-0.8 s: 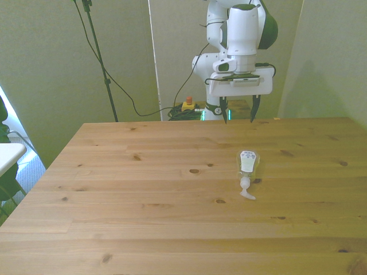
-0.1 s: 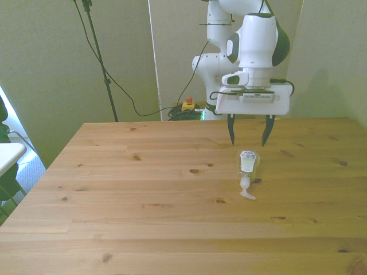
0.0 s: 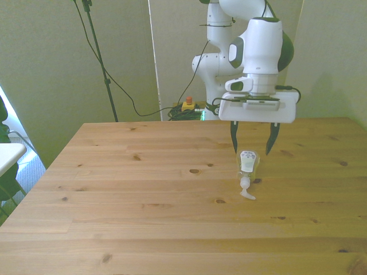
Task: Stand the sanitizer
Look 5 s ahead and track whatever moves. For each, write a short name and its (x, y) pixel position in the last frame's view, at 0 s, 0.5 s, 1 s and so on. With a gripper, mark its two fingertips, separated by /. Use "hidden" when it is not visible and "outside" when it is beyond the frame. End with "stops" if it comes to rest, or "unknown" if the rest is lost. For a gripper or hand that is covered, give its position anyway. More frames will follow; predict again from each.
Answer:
clear sanitizer pump bottle: (248, 170) (248, 170) (248, 170) (248, 170) (246, 170) (246, 168) (245, 167) (244, 171) (239, 166) (235, 166) (233, 176)
robot gripper: (236, 154)/(267, 155) (234, 183)/(267, 188) (228, 191)/(260, 197) (232, 192)/(252, 195) (237, 193)/(245, 194) (237, 182)/(244, 183) (235, 168)/(241, 168) (237, 159)/(243, 162) (236, 146)/(241, 149) (235, 143)/(240, 147) (234, 153)/(239, 157)

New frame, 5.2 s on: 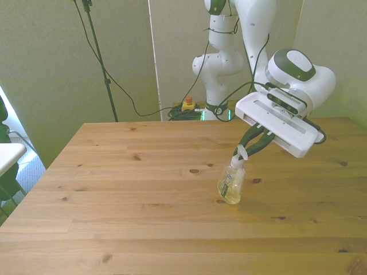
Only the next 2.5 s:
clear sanitizer pump bottle: (232, 178) (232, 182) (240, 188) (243, 190) stops
robot gripper: (233, 156)/(239, 160) (234, 159)/(240, 164) (231, 153)/(246, 164) (231, 156)/(257, 172) (234, 137)/(265, 149) (225, 129)/(254, 137)

